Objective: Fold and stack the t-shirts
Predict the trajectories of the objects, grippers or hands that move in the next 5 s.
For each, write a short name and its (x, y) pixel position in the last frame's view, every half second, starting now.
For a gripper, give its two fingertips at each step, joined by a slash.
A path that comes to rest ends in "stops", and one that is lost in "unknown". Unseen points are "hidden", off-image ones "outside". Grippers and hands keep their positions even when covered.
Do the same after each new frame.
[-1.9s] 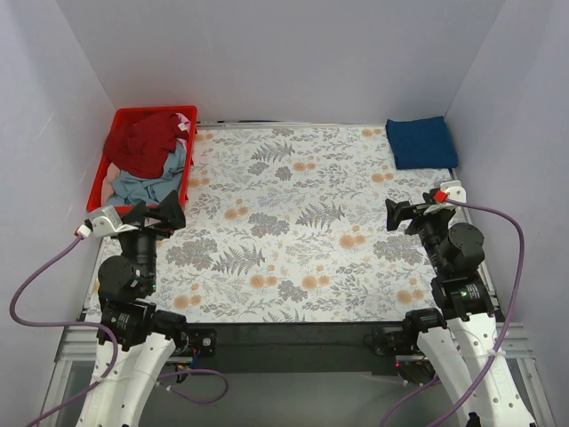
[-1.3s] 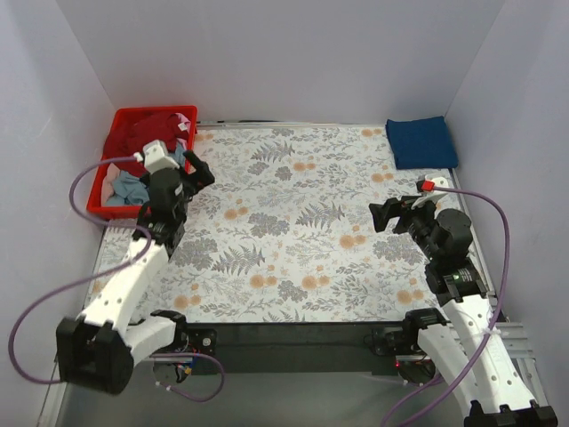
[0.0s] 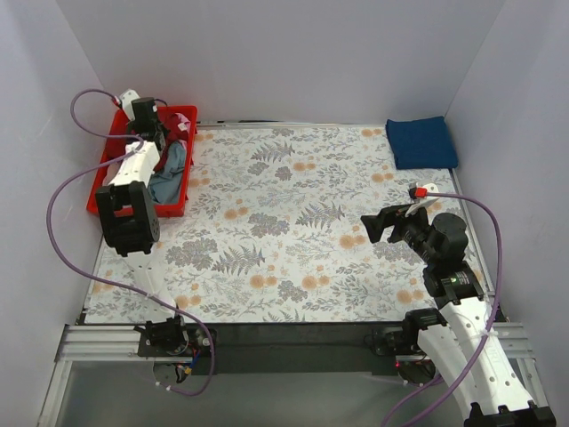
dark red t-shirt: (146, 141) (266, 140) (304, 184) (294, 218) (294, 218) (296, 216) (308, 204) (325, 186) (309, 210) (302, 222) (302, 223)
robot's left gripper: (158, 130)/(158, 130) (276, 82)/(277, 82) (241, 163)/(260, 162) (236, 231)/(254, 226) (248, 248)/(266, 244) (251, 246)/(266, 243) (269, 239)/(270, 239) (310, 190)/(311, 189) (229, 204)/(245, 193) (228, 234)/(249, 226) (241, 265)/(261, 260)
robot's right gripper: (362, 214)/(390, 205) (369, 206)/(399, 196) (364, 209)/(392, 198) (338, 229)/(358, 223) (334, 215)/(352, 211) (320, 223)/(335, 216) (329, 212)/(329, 212) (325, 114)/(325, 114) (266, 212)/(266, 211) (301, 216)/(317, 206) (340, 236)/(357, 234)

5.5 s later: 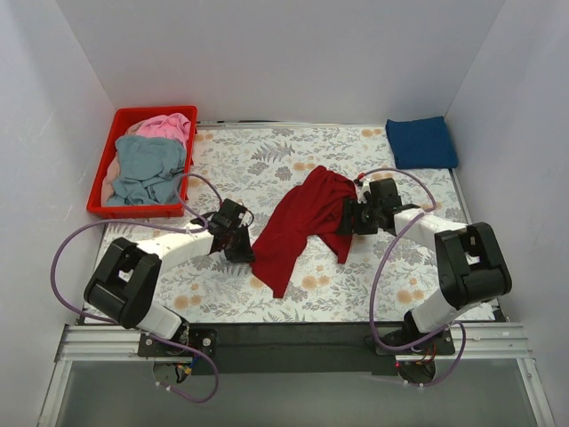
dark red t-shirt: (302, 222) (303, 190) (303, 215) (301, 229) (301, 229) (319, 229) (325, 230) (325, 230) (319, 226) (316, 157) (302, 120)
robot's left gripper: (254, 261)/(254, 261) (224, 190)/(224, 190) (196, 177)/(196, 177) (203, 229)/(203, 229) (203, 228)/(203, 228) (203, 229)/(203, 229) (216, 236)/(216, 236) (218, 235)/(218, 235) (219, 235)/(219, 235) (210, 154)/(210, 154) (181, 71)/(181, 71)
robot's right gripper: (337, 231)/(353, 230) (358, 188)/(358, 188) (398, 169)/(419, 170) (352, 209)/(367, 206) (347, 225)/(361, 224) (386, 229)/(401, 234) (324, 179)/(339, 177) (298, 175)/(311, 172) (303, 174)/(304, 174) (328, 120)/(328, 120) (422, 33)/(422, 33)

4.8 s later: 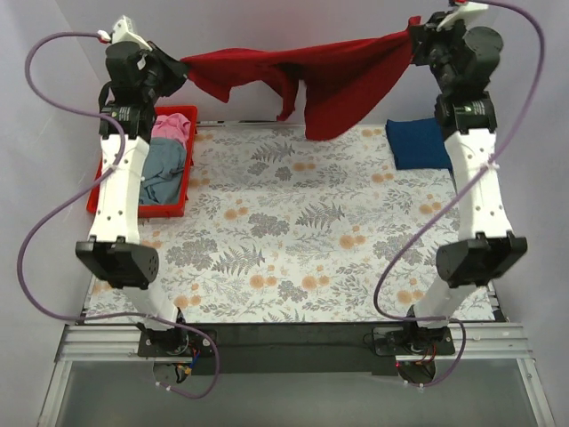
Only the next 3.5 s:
dark red t-shirt: (317, 78) (285, 172) (289, 223) stops
robot's left gripper: (186, 65)/(186, 65) (203, 188)/(203, 188) (210, 257)/(215, 252) (200, 229)/(212, 219) (225, 200)/(237, 193) (222, 201)/(233, 195) stops
robot's right gripper: (413, 24)/(413, 24) (393, 191)/(393, 191) (392, 246)/(407, 252) (381, 215)/(397, 218) (362, 177)/(378, 176) (366, 175)/(381, 172) (378, 175)/(378, 175) (389, 156)/(396, 154)

